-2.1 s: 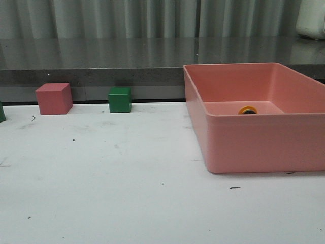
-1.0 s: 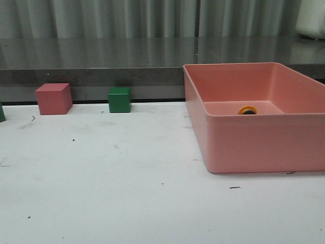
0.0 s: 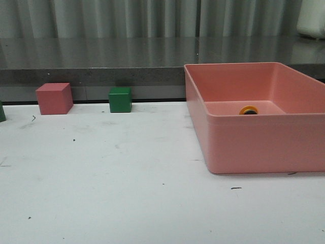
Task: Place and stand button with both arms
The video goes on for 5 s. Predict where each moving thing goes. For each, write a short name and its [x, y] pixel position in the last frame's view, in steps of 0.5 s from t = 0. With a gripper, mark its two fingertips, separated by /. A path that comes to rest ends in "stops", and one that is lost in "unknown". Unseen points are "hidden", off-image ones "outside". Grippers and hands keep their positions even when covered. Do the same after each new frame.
yellow-capped push button: [253, 124] [253, 124] [253, 124] [253, 124] [253, 124] hidden [233, 41] [129, 55] [108, 126] [100, 152] [100, 152]
robot's right gripper: outside outside [317, 19]/outside [247, 80]/[283, 85] [233, 123]/[265, 126] [242, 124]/[260, 126] [233, 23]/[254, 27] [87, 69]/[114, 74] [84, 150]/[108, 153] [83, 155]/[112, 159] [75, 101]/[104, 107]

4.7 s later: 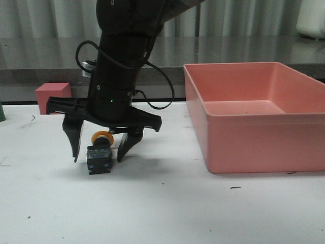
yellow-capped push button: [100, 152] [100, 152] [100, 152] [100, 152] [100, 152] [100, 152] [100, 152] [100, 152] [100, 152] [100, 152] [96, 139]
robot's left gripper: outside outside outside outside outside outside outside [3, 85]/[53, 74] [66, 134]/[109, 124] [87, 154]/[127, 147] [96, 154]/[114, 152]
robot's right gripper: [80, 154]/[114, 159] [84, 82]/[92, 84] [163, 26]/[163, 26] outside outside stops

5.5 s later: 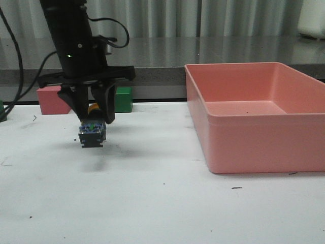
yellow-capped push button: [93, 126] [79, 101] [76, 108] [76, 121] [77, 133] [75, 136] stops
robot's left gripper: [91, 123]/[108, 122] [75, 95]/[92, 94] [70, 88]/[86, 90] [73, 110]/[89, 113] [74, 124]/[89, 129] [70, 126]/[94, 134] [55, 92]/[87, 93] [24, 40]/[37, 39] outside outside outside

